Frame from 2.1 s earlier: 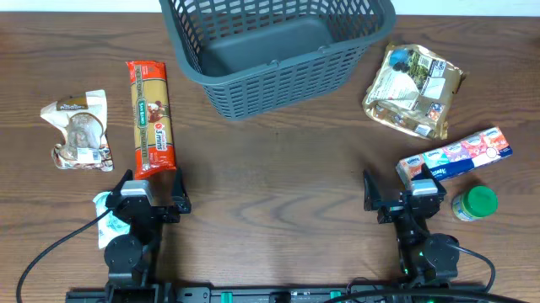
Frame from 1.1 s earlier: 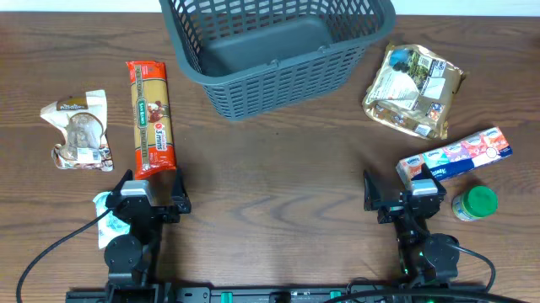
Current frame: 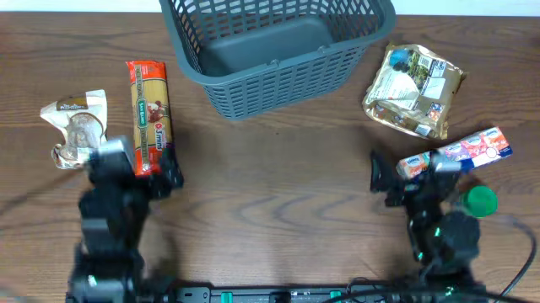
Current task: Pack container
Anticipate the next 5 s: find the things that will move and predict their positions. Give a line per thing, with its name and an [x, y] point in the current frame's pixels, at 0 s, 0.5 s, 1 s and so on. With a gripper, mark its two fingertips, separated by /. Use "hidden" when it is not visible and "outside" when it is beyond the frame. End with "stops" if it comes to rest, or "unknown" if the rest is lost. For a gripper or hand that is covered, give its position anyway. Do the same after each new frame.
grey plastic basket: [275, 47] [275, 47] [275, 47] [275, 47] [275, 47] [276, 47] [280, 49] [286, 51] stops
robot's left gripper: [123, 149]/[169, 142] [131, 115]/[179, 110] [162, 110]/[163, 110] [198, 103]/[199, 103] [222, 115]/[222, 115] [233, 107]/[234, 107] [224, 97]/[225, 97] [218, 89]/[219, 89] [208, 91]/[210, 91] [152, 94]/[175, 93] [136, 99]/[159, 97]
robot's right gripper: [379, 151]/[424, 149] [369, 92]/[416, 90] [392, 67]/[392, 67] [383, 10]/[383, 10] [371, 19]/[371, 19] [363, 30]/[363, 30] [360, 39]/[360, 39] [351, 59]/[351, 59] [346, 53]/[346, 53] outside outside

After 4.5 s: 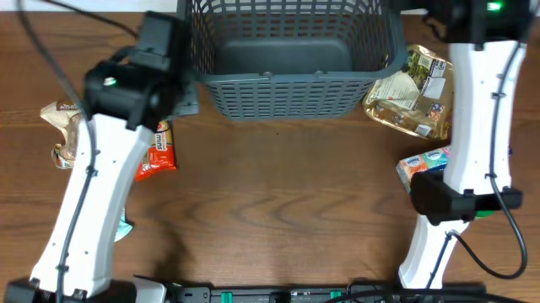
grey plastic basket: [289, 51] [289, 51] [289, 51] [287, 51] [277, 51] [272, 51] stops
robot's left gripper: [152, 94]/[175, 93] [136, 99]/[159, 97] [136, 99]/[159, 97] [136, 99]/[159, 97] [136, 99]/[159, 97] [128, 100]/[160, 96] [94, 105]/[133, 97] [90, 106]/[136, 96] [58, 114]/[113, 96] [34, 123]/[88, 100] [34, 124]/[88, 102]
robot's right gripper: outside outside [425, 15]/[425, 15] [400, 20]/[400, 20] [387, 21]/[387, 21] [404, 28]/[446, 32] [506, 50]/outside [447, 88]/[476, 108] [409, 91]/[437, 105] [407, 94]/[434, 108] [416, 99]/[417, 99]

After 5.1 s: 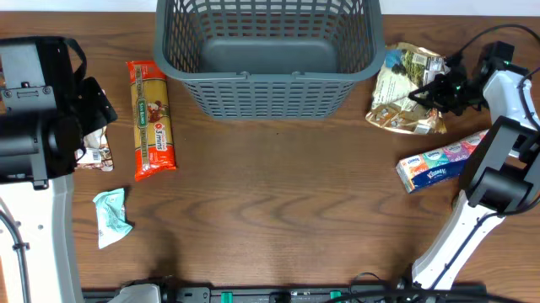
gold foil bag: [408, 89] [459, 43] [390, 8] [334, 23] [281, 46] [274, 50] stops
robot's left gripper: [34, 124]/[88, 102] [32, 128]/[87, 107] [12, 137]/[66, 112] [15, 138]/[69, 113] [16, 138]/[70, 113] [18, 138]/[72, 113] [23, 136]/[76, 111] stops
robot's right gripper: [417, 100]/[417, 100] [484, 35]/[485, 35] outside [283, 27]/[284, 27] [272, 60]/[296, 26] outside [480, 104]/[509, 152] [449, 130]/[463, 173] [444, 133]/[457, 173] [428, 147]/[443, 182] [432, 164]/[436, 170]

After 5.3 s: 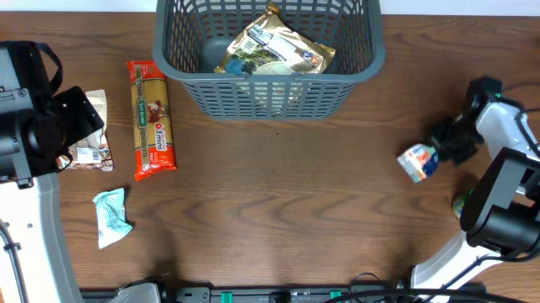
Kleenex tissue multipack: [451, 144] [434, 51] [357, 46] [280, 42] [258, 50] [256, 63] [254, 76] stops
robot's right gripper: [431, 151]/[433, 154] [437, 13]/[443, 12] outside [274, 44]/[275, 39] [269, 61]/[285, 20] outside/[484, 8] [497, 84]/[532, 129] [499, 147]/[526, 190] [479, 174]/[502, 213] [461, 185]/[481, 223] [457, 186]/[476, 223]

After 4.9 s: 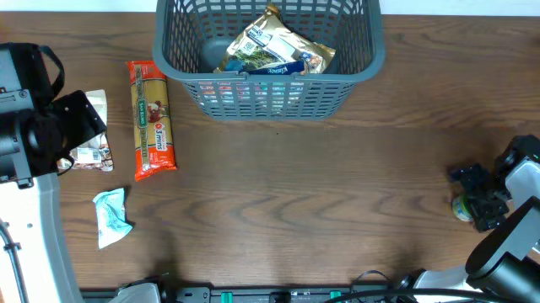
green-lidded jar: [474, 204] [473, 202] [467, 184] [458, 110] [452, 25] hidden [334, 55] [336, 61] stops
robot's left gripper: [28, 142]/[81, 118] [28, 143]/[81, 119] [28, 143]/[81, 119] [28, 143]/[82, 119] [28, 143]/[82, 119] [29, 143]/[82, 119] [28, 144]/[82, 119] [41, 136]/[98, 116] [82, 102]/[131, 99] [127, 102]/[166, 105] [137, 114]/[173, 116]
robot's right gripper: [456, 187]/[475, 224] [460, 184]/[478, 217] [462, 187]/[474, 208] [459, 92]/[482, 108] outside [322, 15]/[346, 0] [307, 52]/[336, 35] outside [490, 28]/outside [488, 26]/outside [488, 25]/outside

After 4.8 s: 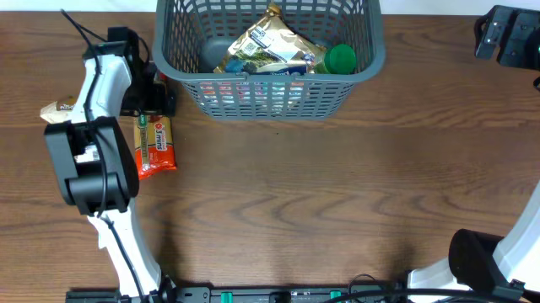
green-lidded jar: [336, 61] [336, 61] [336, 61] [336, 61] [336, 61] [336, 61] [333, 67] [329, 75] [325, 84] stops
orange spaghetti packet: [152, 120] [151, 120] [151, 120] [147, 124] [116, 95] hidden hidden hidden [270, 58] stops
robot's left gripper: [136, 111]/[172, 114] [137, 115]/[170, 116] [137, 114]/[168, 114] [147, 120]/[155, 119] [101, 84]/[110, 82] [173, 3]/[181, 12] outside/[263, 3] [268, 31]/[273, 58] outside/[234, 7] outside/[56, 65] [28, 118]/[71, 104]
robot's right gripper: [488, 25]/outside [488, 25]/outside [487, 26]/outside [486, 29]/outside [486, 30]/outside [486, 30]/outside [485, 32]/outside [482, 35]/outside [481, 35]/outside [482, 32]/outside [483, 30]/outside

